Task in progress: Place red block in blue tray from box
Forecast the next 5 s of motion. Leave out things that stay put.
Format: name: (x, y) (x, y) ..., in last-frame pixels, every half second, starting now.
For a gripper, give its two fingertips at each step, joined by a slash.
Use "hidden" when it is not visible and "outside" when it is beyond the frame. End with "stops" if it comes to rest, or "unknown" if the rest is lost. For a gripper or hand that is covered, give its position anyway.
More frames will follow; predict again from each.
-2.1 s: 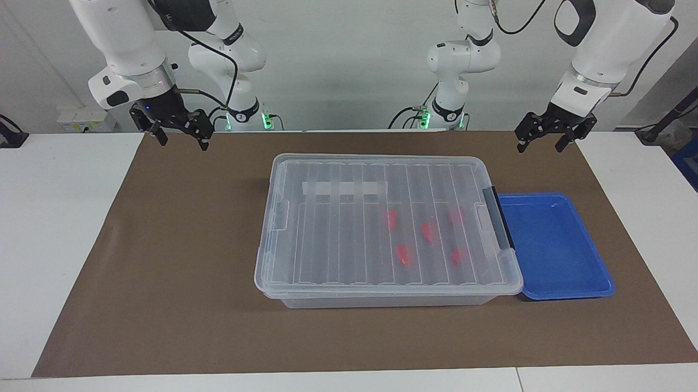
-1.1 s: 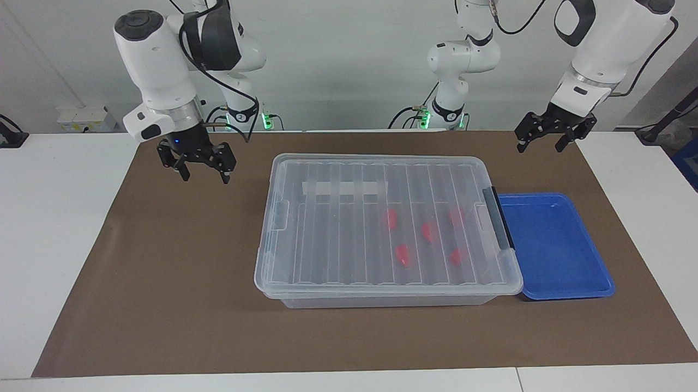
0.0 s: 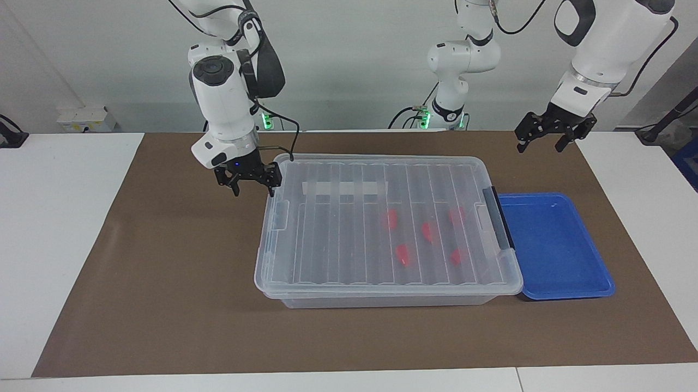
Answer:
clear plastic lid: (384, 222) (384, 222) (384, 222) (366, 222) (333, 222) (307, 222) (288, 222) stops
robot's left gripper: (523, 149)/(559, 148) (523, 150)/(559, 148) (523, 149)/(559, 148) (523, 149)/(559, 148) (523, 149)/(559, 148) (521, 150)/(557, 149) (495, 166)/(528, 161) (451, 198)/(481, 191) (434, 227)/(460, 218) (422, 240)/(445, 228) (421, 239)/(443, 229)
robot's right gripper: (239, 194)/(271, 195) (242, 196)/(274, 196) (245, 197)/(276, 198) (227, 199)/(259, 198) (197, 200)/(231, 196) (172, 202)/(207, 195) (153, 202)/(188, 194) (150, 201)/(185, 193) (160, 184)/(197, 181) (175, 154)/(214, 156) (165, 146)/(205, 149)

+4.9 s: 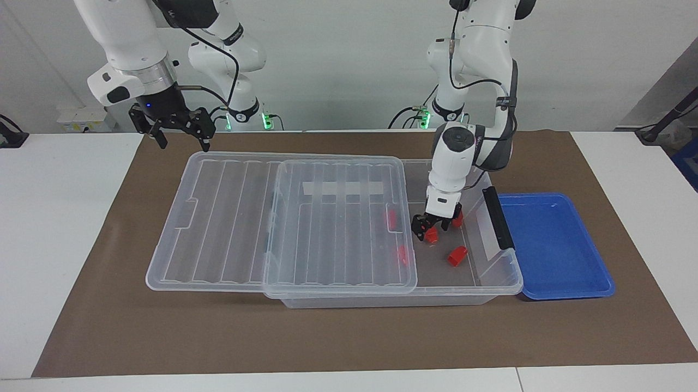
clear plastic lid: (285, 222) (285, 222) (285, 222) (285, 222) (285, 222) (285, 222) (285, 222) (287, 222) (303, 222) (339, 222) (372, 222)
red block: (430, 233) (440, 229) (469, 213) (520, 199) (563, 213) (545, 229) (534, 240) stops
robot's left gripper: (421, 239)/(443, 229) (433, 236)/(442, 232) (455, 215)/(466, 210) (530, 195)/(543, 193) (556, 215)/(569, 214) (540, 230)/(552, 230) (529, 241)/(540, 241) (525, 240)/(548, 239) (540, 193)/(577, 194) (524, 143)/(563, 145) (524, 132)/(565, 134)
robot's right gripper: (166, 146)/(205, 149) (157, 147)/(195, 151) (162, 147)/(201, 151) (162, 148)/(201, 152) (158, 163)/(179, 167) (159, 191)/(159, 191) (156, 205)/(157, 205) (167, 208)/(167, 208) (187, 209)/(187, 209) (229, 206)/(229, 206) (260, 201)/(260, 201)

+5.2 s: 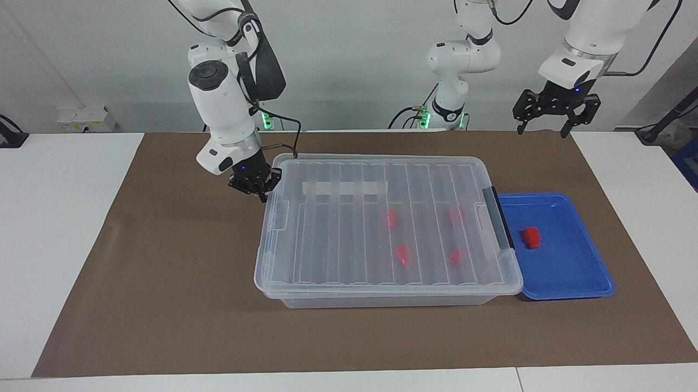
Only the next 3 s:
robot's right gripper: (265, 200)/(266, 200) (266, 199)/(266, 199) (235, 196)/(245, 195) (170, 174)/(206, 176) (154, 147)/(193, 151) stops

